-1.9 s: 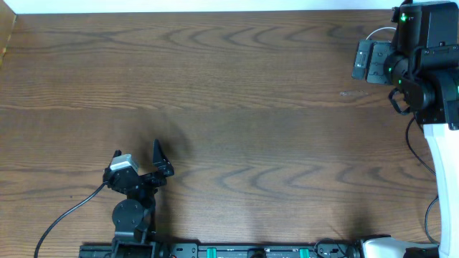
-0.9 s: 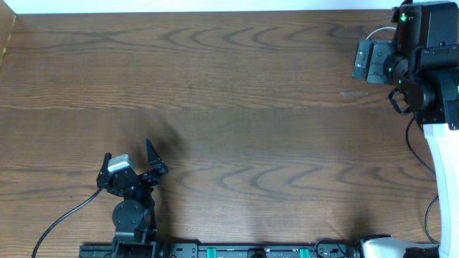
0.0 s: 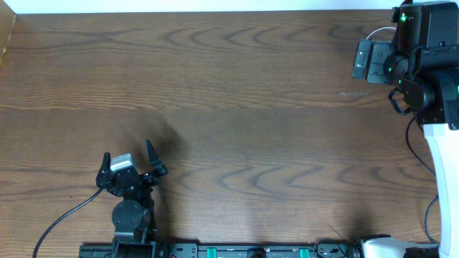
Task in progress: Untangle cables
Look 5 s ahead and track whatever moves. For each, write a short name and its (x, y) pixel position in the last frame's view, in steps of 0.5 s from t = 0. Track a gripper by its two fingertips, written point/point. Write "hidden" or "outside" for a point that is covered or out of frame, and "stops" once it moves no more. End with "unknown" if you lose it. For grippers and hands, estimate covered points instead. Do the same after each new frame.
robot's right gripper: (361, 55)/(412, 59) (361, 55)/(412, 59) (361, 55)/(412, 59) (362, 55)/(413, 58) (354, 58)/(401, 64) (349, 91)/(391, 98) (350, 111)/(391, 118) (346, 128)/(385, 135) (353, 132)/(391, 139) (355, 134)/(393, 140) (357, 137)/(395, 144)

